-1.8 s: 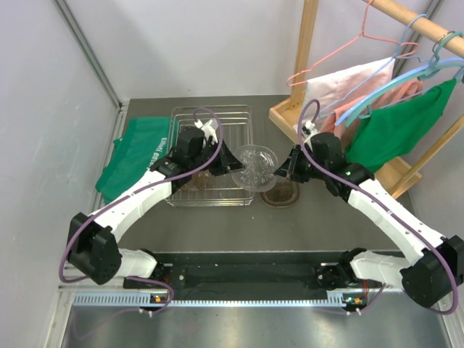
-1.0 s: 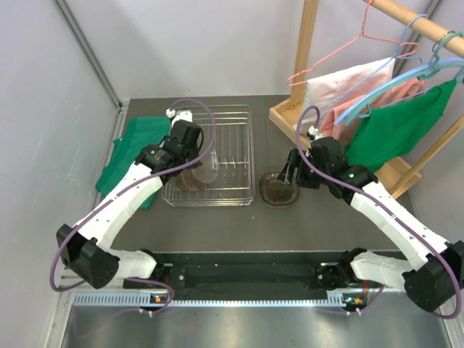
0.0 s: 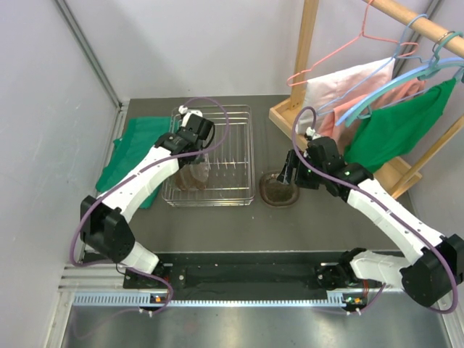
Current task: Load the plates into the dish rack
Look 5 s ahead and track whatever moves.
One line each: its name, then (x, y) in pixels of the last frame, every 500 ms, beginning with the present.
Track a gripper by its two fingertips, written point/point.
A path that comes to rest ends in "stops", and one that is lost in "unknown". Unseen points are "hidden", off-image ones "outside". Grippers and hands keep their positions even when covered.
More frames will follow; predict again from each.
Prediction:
robot's left gripper: (188, 158)/(190, 158) (190, 162)/(203, 163) (195, 158)/(216, 157) (195, 154)/(219, 152) (197, 155)/(221, 152) (199, 156)/(222, 154) (200, 158)/(223, 155) (201, 159)/(224, 156) (205, 160)/(227, 157) stops
robot's right gripper: (279, 179)/(296, 181) (279, 181)/(297, 184) (287, 188)/(305, 190) (293, 190)/(305, 191) (298, 189)/(303, 189) (302, 187)/(302, 187) (306, 183)/(306, 183) (302, 177)/(302, 177) (300, 179)/(301, 179) (308, 186)/(308, 186) (303, 187)/(305, 188)

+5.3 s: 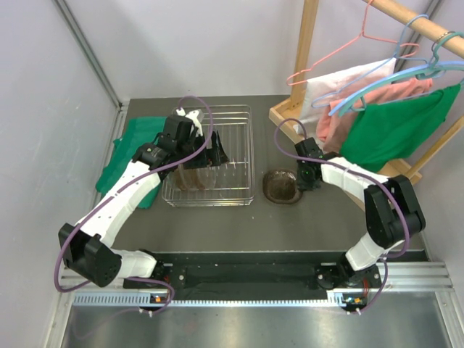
clear glass plate: (283, 186) (286, 186) (289, 187) (283, 188) (279, 189) (277, 184) (276, 178) (276, 178) (276, 178) (279, 179) (283, 183)
brown glass plate: (283, 187) (286, 187) (289, 188) (283, 189) (279, 189) (277, 184) (276, 179) (276, 179) (276, 178) (279, 180) (283, 184)
smoky glass plate: (283, 188) (286, 188) (289, 188) (283, 190) (279, 190) (277, 185) (276, 180) (276, 179) (276, 179) (279, 181) (283, 185)
robot's right gripper: (301, 188)/(304, 189) (306, 189)/(307, 189) (310, 187)/(310, 187) (305, 189)/(305, 189) (296, 188)/(301, 188) (289, 178)/(295, 177) (298, 176)/(298, 176) (296, 176)/(304, 176) (297, 176)/(297, 176) (303, 174)/(303, 174) (304, 184)/(308, 184)

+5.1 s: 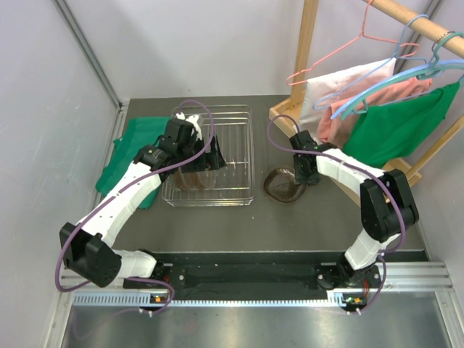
clear glass plate: (284, 185) (284, 186) (287, 181) (288, 182) (286, 178) (285, 173) (284, 173) (284, 173) (284, 175) stops
robot's left gripper: (202, 167)/(225, 164) (202, 167)/(225, 165) (202, 167)/(224, 165) (202, 168)/(225, 165) (214, 167)/(235, 164) (240, 166)/(259, 163) (256, 161)/(273, 159) (262, 154)/(280, 154) (267, 159)/(282, 160) (268, 165)/(280, 166) (272, 166)/(275, 166)
robot's right gripper: (301, 184)/(308, 184) (306, 184)/(306, 184) (310, 174)/(310, 174) (312, 176)/(312, 176) (310, 177)/(310, 177) (308, 172)/(308, 172) (306, 172)/(306, 172) (306, 173)/(306, 173) stops

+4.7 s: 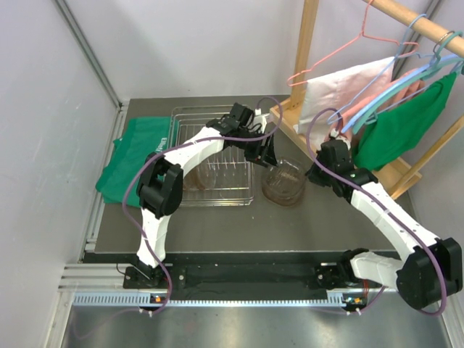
clear glass plate: (284, 178) (282, 177) (279, 175) (251, 159) (224, 148) (208, 153) (206, 158) (208, 166) (211, 172) stops
robot's left gripper: (269, 166)/(279, 167) (273, 164)/(273, 164) (264, 165)/(264, 165) (241, 146)/(241, 146) (204, 138)/(204, 138) (190, 141)/(190, 141) (188, 146)/(188, 146) (193, 152)/(193, 152) (197, 155)/(209, 158) (204, 146)/(230, 148) (212, 144)/(233, 144)
robot's right gripper: (307, 174)/(307, 174) (308, 176)/(308, 176) (303, 173)/(308, 175) (304, 172)/(310, 174) (303, 174)/(309, 176) (299, 179)/(307, 181) (299, 180)/(307, 182) (299, 181)/(307, 182) (299, 181)/(306, 182) (295, 185)/(307, 187) (298, 190)/(305, 192)

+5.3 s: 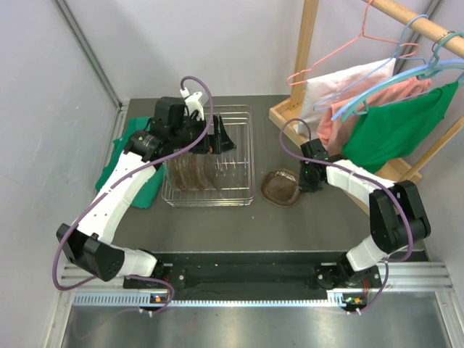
robot's right gripper: (302, 190)/(304, 190) (307, 185)/(307, 185) (309, 180)/(309, 180) (309, 188)/(310, 188) (307, 190)/(307, 190) (305, 184)/(305, 184) (301, 190)/(303, 190) (302, 190)/(302, 190) (304, 189)/(305, 188) (304, 188)/(304, 188) (301, 183)/(301, 183)

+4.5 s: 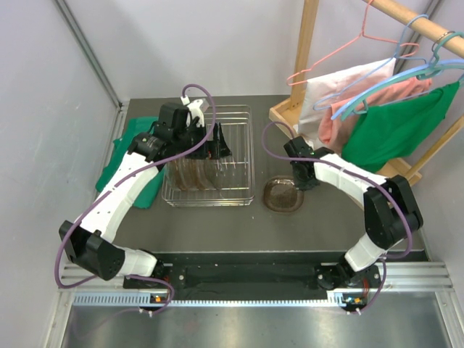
brown glass plate: (283, 194) (284, 190) (292, 186) (299, 195) (289, 195) (284, 195) (281, 194) (281, 194) (282, 191) (284, 186) (286, 184)
robot's right gripper: (304, 188)/(305, 188) (301, 181)/(301, 181) (311, 181)/(311, 181) (322, 192)/(322, 192) (314, 196)/(316, 197) (305, 191)/(312, 194) (303, 190)/(305, 191) (302, 191)/(304, 192) (304, 189)/(304, 189) (304, 180)/(304, 180) (303, 180)/(303, 180)

